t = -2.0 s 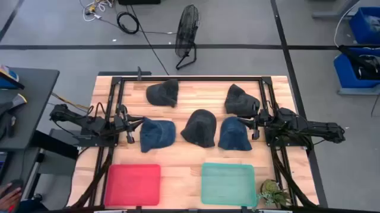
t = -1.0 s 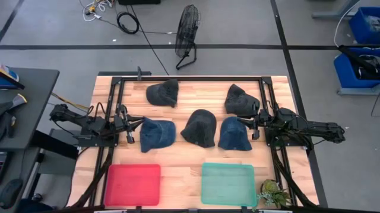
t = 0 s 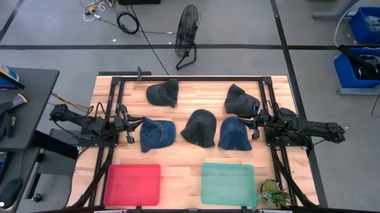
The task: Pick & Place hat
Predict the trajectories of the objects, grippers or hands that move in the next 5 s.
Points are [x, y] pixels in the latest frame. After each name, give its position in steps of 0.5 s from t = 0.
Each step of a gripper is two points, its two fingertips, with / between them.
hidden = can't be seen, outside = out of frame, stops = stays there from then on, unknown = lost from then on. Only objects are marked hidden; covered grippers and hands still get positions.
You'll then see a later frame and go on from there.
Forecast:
robot's left gripper: [145, 118]/[145, 120] [145, 118]/[145, 120] [145, 118]/[145, 120] [145, 118]/[145, 120] [145, 118]/[145, 120] [145, 118]/[145, 120] [143, 116]/[144, 118] [135, 103]/[136, 109] [133, 96]/[136, 101] [143, 100]/[146, 105] [144, 101]/[147, 106]
robot's right gripper: [237, 119]/[237, 116] [237, 119]/[237, 116] [237, 119]/[237, 116] [237, 119]/[237, 116] [237, 119]/[237, 116] [237, 119]/[237, 116] [237, 119]/[237, 116] [238, 113]/[239, 110] [239, 113]/[240, 105] [234, 133]/[236, 126] [234, 130]/[235, 128]

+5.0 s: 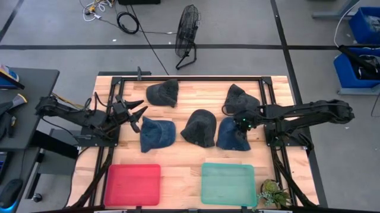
blue denim cap: [233, 135] [231, 153] [228, 170] [226, 180] stops
blue denim cap: [157, 134] [157, 134] [157, 134] [157, 134] [157, 134] [157, 134] [157, 132] [157, 130] [160, 127] [175, 123] [190, 118]
robot's left gripper: [144, 101]/[147, 106] [144, 101]/[147, 106] [144, 101]/[147, 106] [144, 101]/[147, 106] [148, 108]/[150, 114] [150, 114]/[152, 121] [152, 121]/[152, 127] [154, 119]/[154, 124] [158, 119]/[158, 119] [179, 116]/[179, 117] [188, 111]/[188, 111]
robot's right gripper: [234, 130]/[235, 128] [231, 141]/[231, 141] [236, 177]/[236, 177] [226, 176]/[224, 175] [223, 178]/[220, 174] [216, 167]/[213, 161] [213, 162]/[211, 157] [213, 162]/[211, 157] [214, 162]/[211, 157] [202, 131]/[204, 125] [195, 122]/[200, 113]

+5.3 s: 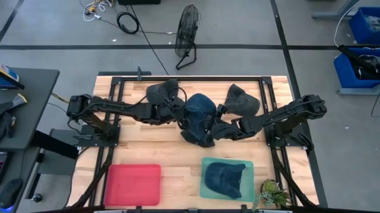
blue denim cap: [199, 115] [200, 115] [201, 115] [205, 115] [211, 116] [215, 134] [221, 162] [224, 176] stops
robot's left gripper: [188, 110]/[188, 111] [194, 116]/[195, 117] [195, 115]/[195, 116] [195, 115]/[196, 116] [194, 116]/[198, 122] [190, 129]/[192, 136] [187, 130]/[189, 137] [187, 130]/[189, 137] [187, 130]/[189, 137] [185, 119]/[187, 126] [182, 110]/[185, 116]
robot's right gripper: [200, 121]/[205, 112] [203, 114]/[207, 108] [207, 111]/[207, 111] [207, 113]/[207, 113] [213, 114]/[213, 114] [220, 125]/[220, 125] [231, 168]/[231, 168] [226, 171]/[226, 170] [228, 172]/[224, 167] [226, 152]/[225, 147] [227, 134]/[227, 129]

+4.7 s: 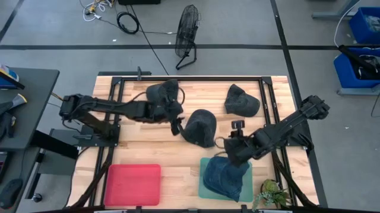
black cap: [199, 128] [199, 128] [199, 128] [195, 130] [160, 155] [132, 176] [133, 181] [134, 185] [144, 183] [154, 179] [157, 177]
red tray: [133, 185] [133, 185] [133, 185] [133, 185] [133, 185] [133, 185] [134, 185] [135, 186] [141, 184] [148, 181] [152, 178]
robot's left gripper: [181, 111]/[184, 117] [189, 115]/[191, 121] [193, 119]/[195, 124] [190, 122]/[190, 122] [151, 141]/[151, 142] [128, 166]/[128, 167] [137, 171]/[137, 171] [136, 179]/[136, 179] [147, 176]/[146, 177] [154, 167]/[153, 170] [156, 162]/[155, 169]
robot's right gripper: [230, 142]/[229, 137] [220, 136]/[220, 131] [219, 131]/[220, 126] [219, 131]/[220, 126] [219, 132]/[220, 128] stops

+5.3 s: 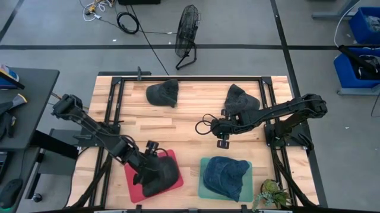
black cap: [159, 176] [159, 176] [158, 176] [158, 176] [158, 176] [158, 176] [158, 176] [158, 176] [159, 175] [161, 173] [164, 170]
black cap: [163, 93] [163, 93] [163, 93] [163, 93] [165, 94] [173, 105] [156, 139] [148, 166] [155, 177] [157, 176] [159, 173]
red tray: [154, 176] [154, 176] [154, 176] [154, 176] [154, 176] [154, 176] [154, 176] [154, 176] [154, 176] [156, 173] [160, 170]
robot's left gripper: [159, 162]/[157, 169] [165, 107]/[169, 113] [159, 89]/[165, 91] [160, 90]/[165, 91] [160, 93]/[163, 94] [170, 102]/[170, 102] [144, 137]/[144, 138] [143, 165]/[142, 165] [152, 173]/[151, 173] [159, 166]/[158, 167] [164, 160]/[164, 161]

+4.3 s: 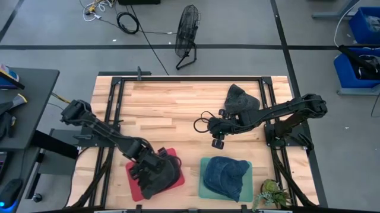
black cap: [160, 174] [163, 171] [166, 168] [169, 166] stops
black cap: [157, 177] [158, 174] [160, 172] stops
black cap: [241, 102] [241, 102] [241, 102] [241, 102] [241, 102] [241, 102] [229, 111] [214, 123] [200, 134] [179, 149] [183, 148]
red tray: [155, 175] [158, 172] [162, 169] [165, 166] stops
robot's left gripper: [156, 169]/[155, 170] [164, 161]/[164, 162] [160, 160]/[158, 163] [158, 160]/[156, 166] [162, 146]/[159, 152] [159, 137]/[157, 144] [159, 137]/[157, 144] [158, 138]/[157, 144] [154, 141]/[153, 145] [146, 135]/[145, 140] [153, 138]/[153, 143]
robot's right gripper: [211, 133]/[212, 128] [210, 133]/[212, 128] [209, 133]/[211, 128] [219, 130]/[220, 125] [237, 113]/[238, 109] [234, 107]/[236, 101] [235, 110]/[237, 102] [243, 108]/[243, 107] [215, 131]/[214, 131] [184, 161]/[184, 160] [189, 152]/[189, 152]

